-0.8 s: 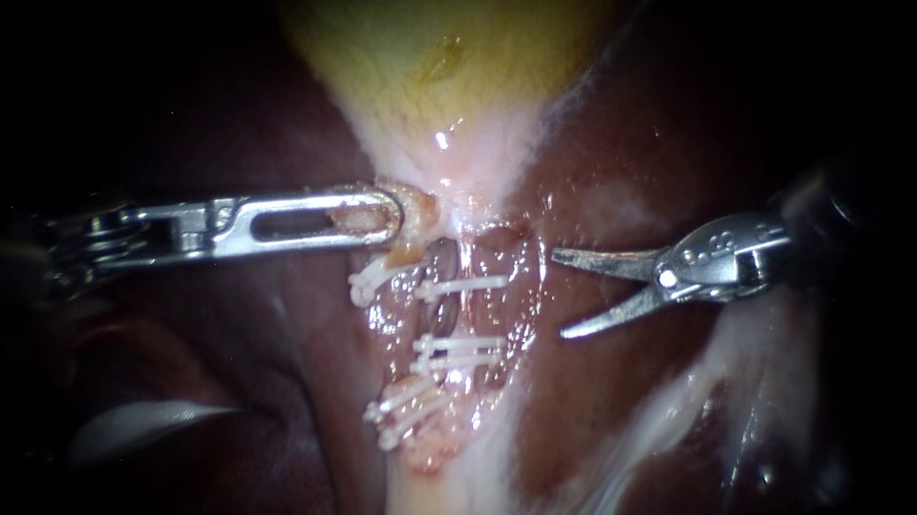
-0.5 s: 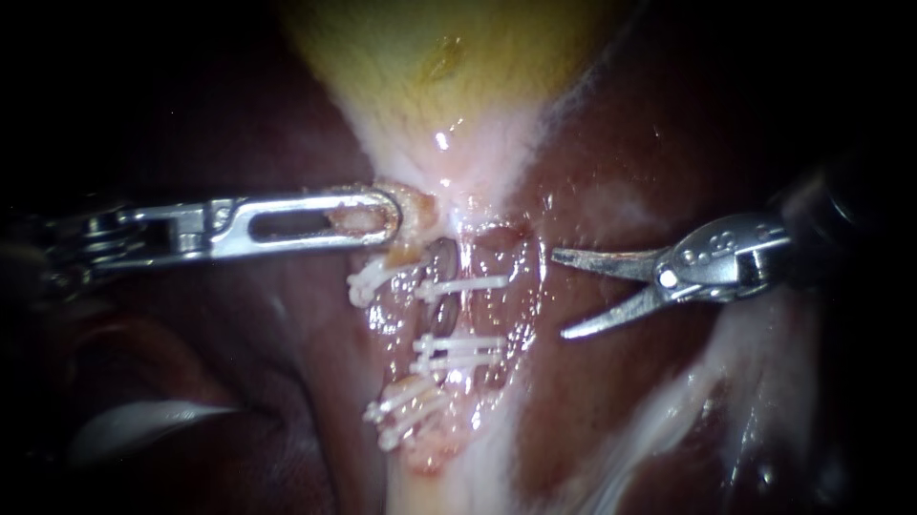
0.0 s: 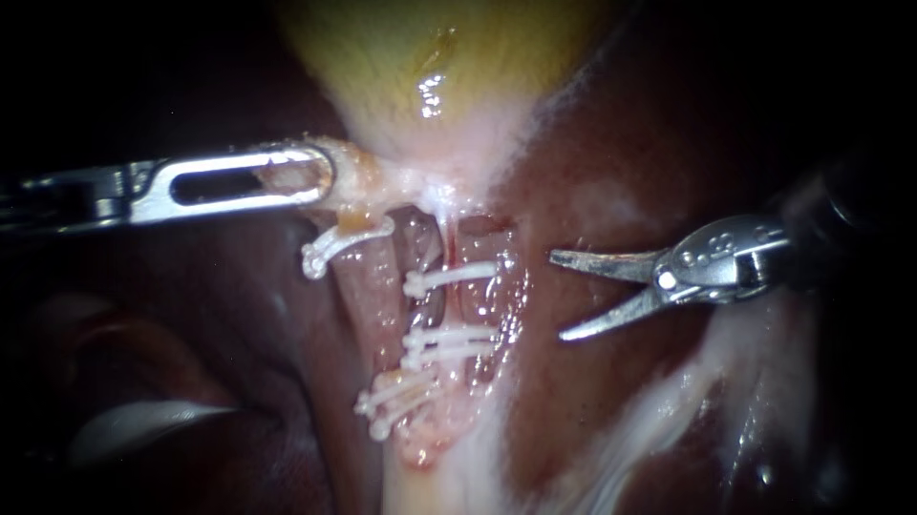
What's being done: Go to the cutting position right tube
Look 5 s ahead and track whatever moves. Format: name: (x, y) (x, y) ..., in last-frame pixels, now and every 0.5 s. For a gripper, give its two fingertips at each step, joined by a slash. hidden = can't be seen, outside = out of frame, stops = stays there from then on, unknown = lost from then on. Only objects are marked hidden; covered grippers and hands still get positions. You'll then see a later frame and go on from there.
thin reddish tube with three white clips: (453, 300) (453, 300) (454, 300) (438, 300) (441, 301) (444, 301) (447, 302) (439, 302) (431, 302) (431, 302) (421, 300)
right gripper: (550, 256)/(560, 336) (517, 259)/(516, 338) (486, 279)/(483, 352) (443, 283)/(438, 351) (434, 288)/(426, 351) (425, 293)/(414, 351) (415, 298)/(401, 351) (396, 298)/(393, 357) (377, 298)/(385, 363) (371, 296)/(385, 364) (358, 296)/(373, 364)

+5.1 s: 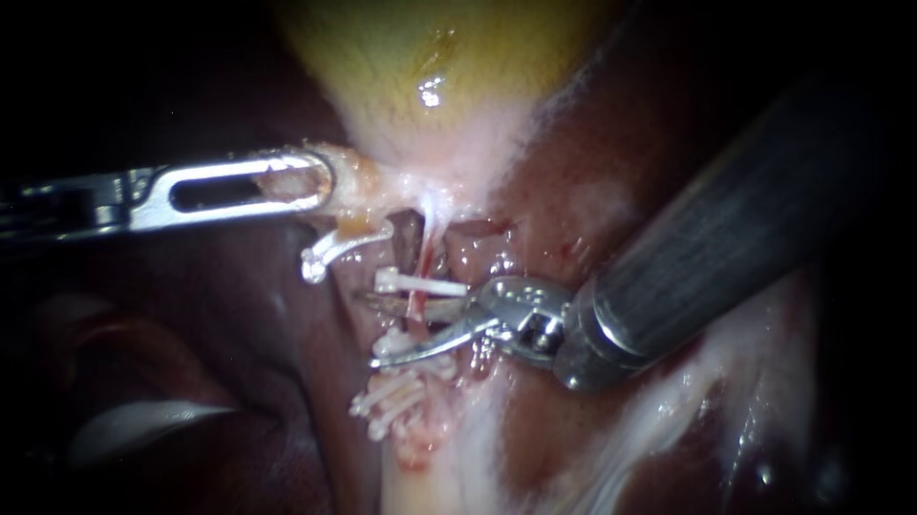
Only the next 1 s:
right gripper: (355, 296)/(370, 363) (348, 294)/(360, 361) (340, 291)/(350, 359)

